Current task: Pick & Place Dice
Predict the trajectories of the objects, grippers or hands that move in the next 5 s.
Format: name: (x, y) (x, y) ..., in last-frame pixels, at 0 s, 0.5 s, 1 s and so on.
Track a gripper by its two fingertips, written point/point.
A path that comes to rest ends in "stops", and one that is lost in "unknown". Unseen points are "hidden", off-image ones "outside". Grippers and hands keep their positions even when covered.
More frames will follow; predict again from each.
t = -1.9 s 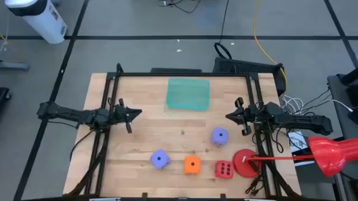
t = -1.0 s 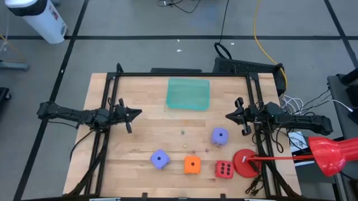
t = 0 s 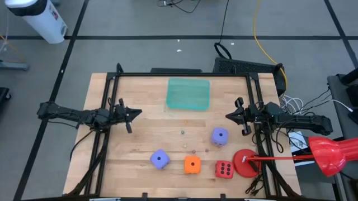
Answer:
robot's left gripper: (142, 110)/(142, 112) (142, 110)/(142, 112) (142, 111)/(142, 112) (142, 109)/(142, 110) (138, 102)/(139, 103) (136, 98)/(137, 99) stops
robot's right gripper: (224, 118)/(224, 118) (224, 118)/(224, 118) (225, 118)/(225, 118) (225, 118)/(225, 117) (225, 117)/(225, 117) (223, 112)/(223, 111) (219, 110)/(221, 102) (214, 122)/(216, 106) (219, 139)/(220, 124) (219, 142)/(221, 127) (221, 140)/(224, 126)

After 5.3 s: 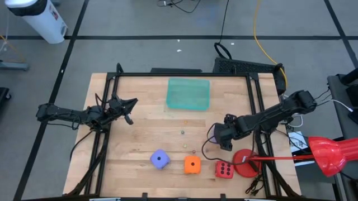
purple foam die: (220, 137) (220, 137) (217, 136) (207, 122) (203, 100) (201, 94) (200, 96) stops
robot's right gripper: (222, 141)/(224, 127) (221, 145)/(221, 131) (217, 144)/(216, 132) (204, 131)/(203, 117) (201, 100)/(206, 88) (200, 99)/(202, 87) (198, 102)/(200, 89) (198, 102)/(200, 89) (199, 96)/(202, 83) (212, 94)/(212, 91) (219, 109)/(219, 109)

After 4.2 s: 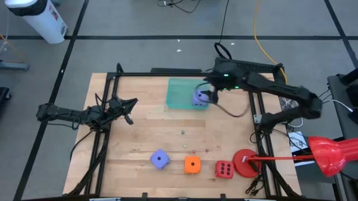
robot's left gripper: (137, 99)/(138, 100) (137, 99)/(138, 100) (137, 99)/(138, 100) (137, 99)/(138, 100) (141, 105)/(141, 105) (155, 125)/(156, 125) (159, 152)/(159, 152) (155, 152)/(160, 162) (156, 148)/(162, 161) (156, 153)/(162, 166) (157, 149)/(163, 163)
robot's right gripper: (202, 91)/(204, 80) (218, 100)/(217, 99) (221, 111)/(221, 111) (221, 117)/(221, 117) (222, 112)/(222, 112) stops

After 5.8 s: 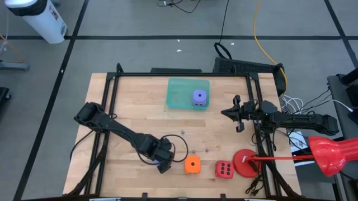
robot's left gripper: (156, 151)/(164, 163) (157, 151)/(164, 165) (157, 154)/(163, 168) (160, 153)/(164, 165) (164, 151)/(166, 167) (166, 150)/(164, 167) (169, 147)/(164, 162) (169, 148)/(164, 163) (168, 149)/(163, 164) (167, 151)/(162, 165) (165, 151)/(161, 165)

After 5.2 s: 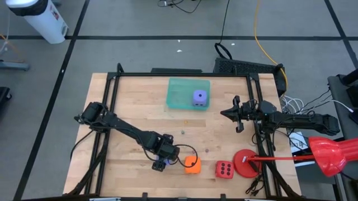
purple foam die: (163, 157) (161, 154) (167, 131) (180, 94) stops
robot's left gripper: (166, 151)/(161, 165) (165, 145)/(161, 160) (171, 119)/(170, 135) (179, 86)/(182, 100) (181, 89)/(184, 101) stops
robot's right gripper: (220, 113)/(220, 113) (220, 113)/(220, 113) (220, 113)/(220, 113) (220, 114)/(220, 114) (219, 114)/(219, 113) (213, 108)/(213, 108) (195, 95)/(195, 95) (185, 91)/(185, 91) (181, 92)/(181, 92) stops

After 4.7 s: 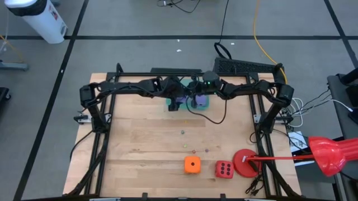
robot's left gripper: (183, 88)/(184, 102) (182, 88)/(184, 102) (181, 87)/(184, 100) (180, 84)/(183, 98) (179, 83)/(182, 97) (179, 83)/(182, 97) (183, 84)/(185, 98) (187, 84)/(189, 97) (187, 86)/(189, 100) stops
robot's right gripper: (182, 94)/(182, 94) (183, 93)/(183, 93) (184, 96)/(184, 96) (184, 96)/(184, 96) (186, 98)/(186, 98) (187, 100)/(187, 100) (187, 100)/(187, 100) stops

